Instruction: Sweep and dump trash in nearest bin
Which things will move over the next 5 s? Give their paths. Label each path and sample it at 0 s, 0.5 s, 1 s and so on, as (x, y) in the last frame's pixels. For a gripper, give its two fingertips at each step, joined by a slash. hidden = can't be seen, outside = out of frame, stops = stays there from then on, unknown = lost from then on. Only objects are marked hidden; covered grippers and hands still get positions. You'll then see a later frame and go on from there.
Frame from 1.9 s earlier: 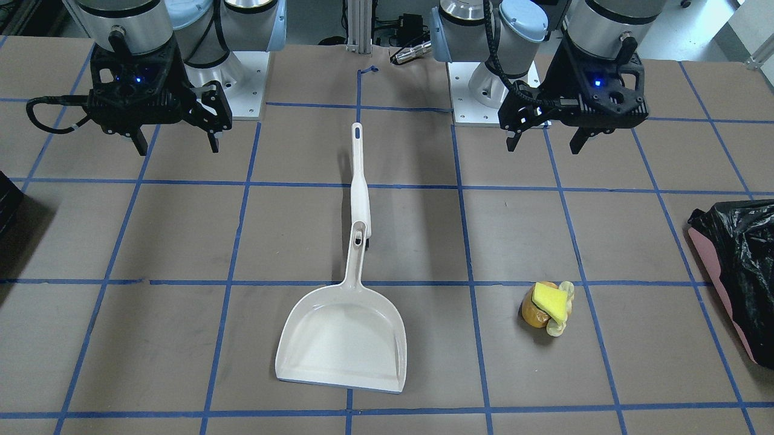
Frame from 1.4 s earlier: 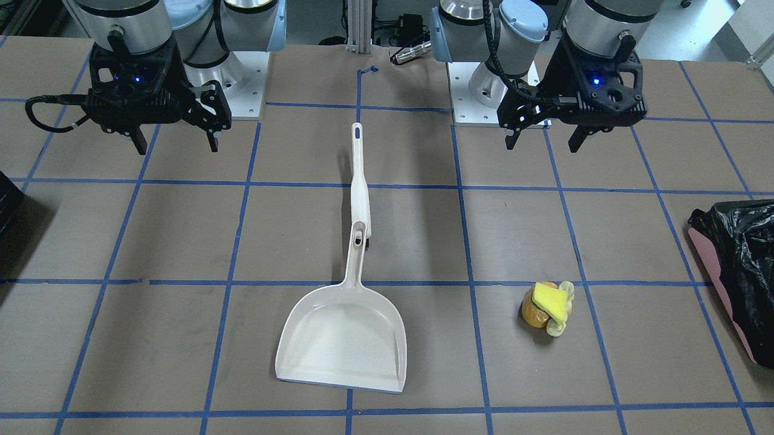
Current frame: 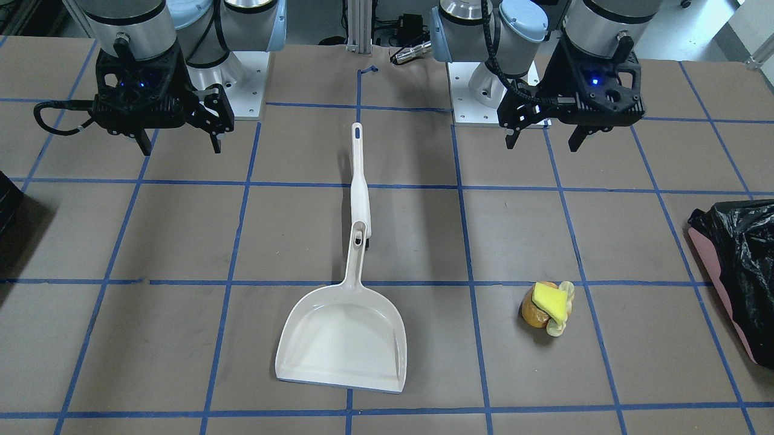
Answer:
white dustpan: (343, 329) (343, 329) (343, 329) (343, 329) (343, 329) (343, 329) (343, 329) (343, 329) (334, 328) (324, 327) (315, 326)
robot's left gripper: (567, 149)/(509, 147) (567, 150)/(510, 147) (574, 160)/(516, 158) (580, 208)/(520, 202) (525, 268)/(464, 255) (460, 298)/(403, 282) (412, 304)/(361, 286) (381, 284)/(336, 266) (371, 264)/(330, 246) (369, 255)/(334, 240) (360, 249)/(345, 243)
robot's right gripper: (216, 151)/(151, 152) (217, 152)/(153, 154) (238, 153)/(179, 157) (290, 158)/(236, 164) (338, 197)/(289, 201) (367, 193)/(322, 199) (373, 175)/(333, 182) (380, 162)/(343, 169) (370, 162)/(340, 166) (369, 163)/(344, 166) (370, 160)/(352, 162)

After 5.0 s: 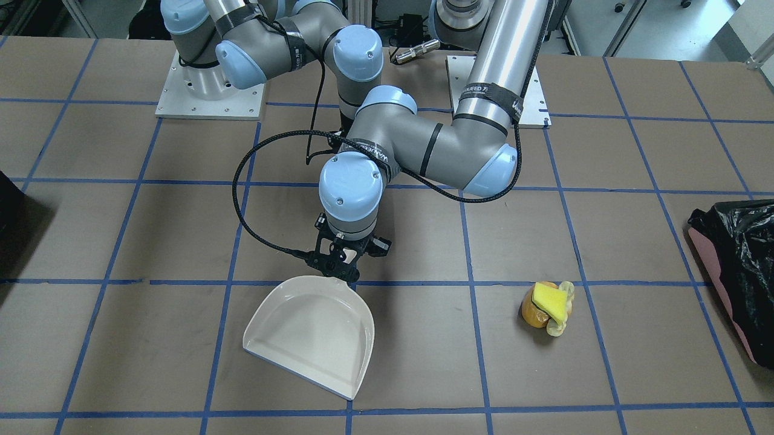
white dustpan: (314, 326) (310, 335) (416, 342) (536, 349) (614, 346) (624, 326) (634, 307) (639, 295) (631, 297) (624, 300) (624, 303)
white hand brush: hidden (368, 190) (368, 200) (369, 211) (380, 226) (411, 248) (441, 270) (469, 286) (493, 287) (517, 289) (547, 288)
yellow sponge piece: (550, 300) (550, 300) (550, 300) (550, 300) (550, 300) (550, 300) (550, 300) (550, 300) (550, 300) (550, 300) (587, 322)
brown potato-like lump: (537, 308) (537, 308) (537, 308) (537, 308) (537, 308) (537, 308) (537, 308) (538, 308) (539, 308) (541, 308) (571, 303)
pale curved food piece: (561, 309) (561, 309) (561, 309) (561, 309) (561, 309) (561, 309) (561, 309) (561, 309) (561, 309) (561, 309) (592, 324)
robot's left gripper: (360, 249)/(345, 243) (360, 254)/(345, 247) (422, 287)/(405, 278) (588, 296)/(567, 284) (717, 279)/(698, 264) outside/(762, 253) (756, 280)/(746, 264) (724, 284)/(717, 268) (713, 291)/(707, 275) (705, 301)/(699, 285) (702, 304)/(697, 288)
robot's right gripper: (370, 160)/(352, 162) (367, 160)/(356, 161) (367, 160)/(356, 162) (369, 167)/(357, 167) (372, 178)/(359, 179) (395, 210)/(382, 211) (431, 232)/(419, 233) (472, 228)/(460, 228) (495, 235)/(483, 234) (520, 237)/(507, 237) (546, 238)/(533, 238)

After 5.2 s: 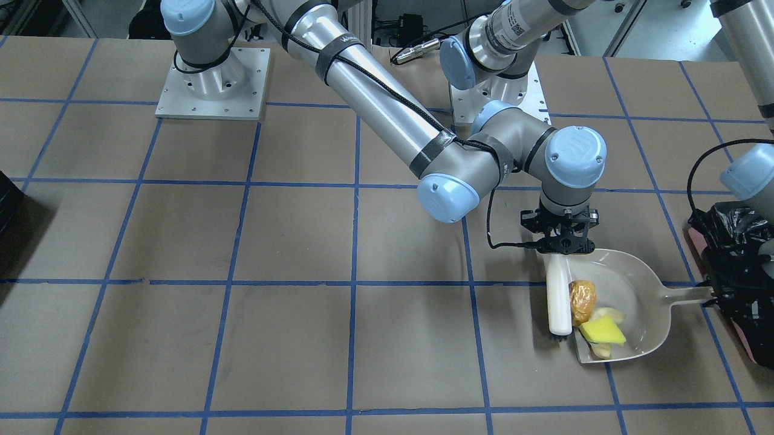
white hand brush: (558, 288) (585, 283) (607, 274) (612, 260) (600, 249) (588, 238) (595, 228) (602, 218) (609, 207) (593, 225) (575, 245)
yellow sponge piece: (601, 330) (618, 333) (630, 331) (626, 321) (613, 313) (600, 306) (606, 298) (612, 289) (617, 281) stops
brown potato-like lump: (582, 301) (609, 301) (630, 301) (637, 302) (635, 302) (634, 302) (634, 305) (635, 308) (636, 312) stops
pale curved food piece: (603, 330) (612, 335) (619, 338) (623, 336) (624, 335) (625, 335) (623, 336) (621, 337) (618, 338) (621, 339) (624, 339)
robot's right gripper: (559, 237)/(546, 237) (595, 232)/(581, 232) (611, 230)/(597, 231) (609, 206)/(594, 208) (579, 190)/(565, 191) (586, 190)/(572, 191) (605, 192)/(591, 193) (607, 175)/(594, 176) (612, 168)/(599, 169) (610, 151)/(597, 153) (586, 169)/(572, 170)

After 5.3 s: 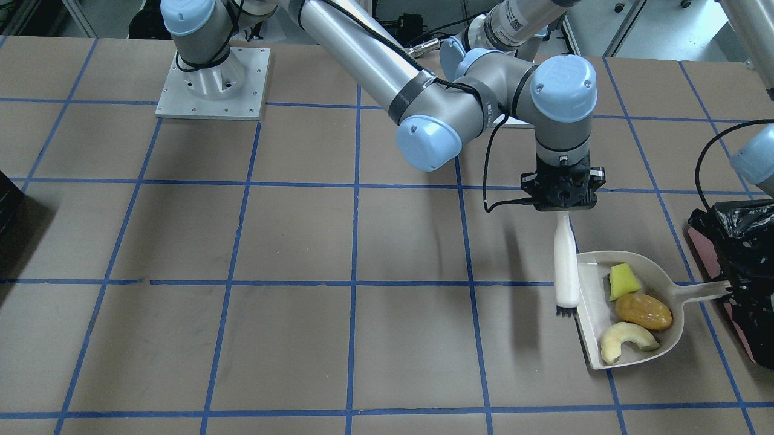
white dustpan: (634, 306) (671, 294) (725, 277) (752, 268) hidden hidden hidden hidden hidden hidden (692, 342)
white hand brush: (565, 256) (485, 273) (396, 271) (348, 249) (344, 208) (348, 200) (353, 192) (355, 186) (354, 186) (353, 182) (352, 178)
yellow sponge piece: (624, 282) (664, 271) (717, 257) (744, 250) hidden hidden hidden hidden hidden hidden hidden
brown potato-like lump: (643, 311) (685, 300) (739, 285) (767, 278) hidden hidden hidden hidden hidden hidden hidden
robot's left gripper: (718, 300)/(711, 284) (733, 286)/(723, 270) outside outside outside outside outside outside outside outside outside/(768, 237)
robot's right gripper: (568, 205)/(554, 205) (494, 244)/(480, 243) (397, 231)/(383, 231) (338, 182)/(325, 182) (352, 161)/(340, 160) (356, 150)/(345, 149) (358, 147)/(347, 146) (358, 147)/(347, 147) (358, 150)/(345, 150) (371, 148)/(334, 148) (373, 148)/(334, 148)

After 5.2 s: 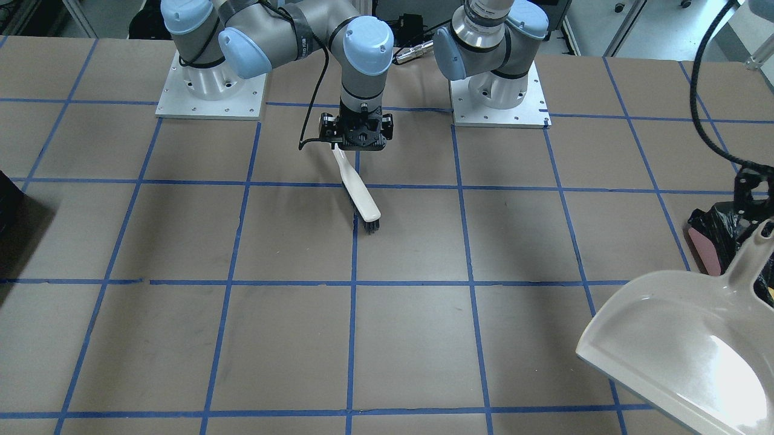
white dustpan: (692, 342) (642, 358) (563, 355) (481, 349) (412, 342) (365, 334) (346, 333) stops
robot's left gripper: (768, 253)/(741, 241) (689, 265)/(664, 255) (606, 269)/(582, 263) (510, 260)/(490, 256) (426, 249)/(408, 246) (382, 249)/(365, 246) (370, 253)/(353, 249) (366, 254)/(350, 251) (362, 251)/(344, 249) (393, 256)/(347, 251) (489, 262)/(434, 258)
robot's right gripper: (373, 149)/(334, 148) (367, 153)/(327, 153) (332, 160)/(286, 163) (257, 163)/(201, 163) (217, 155)/(152, 156) (226, 154)/(160, 159) (232, 152)/(167, 158) (241, 152)/(177, 160) (241, 153)/(177, 161) (237, 153)/(172, 158) (235, 150)/(170, 153)

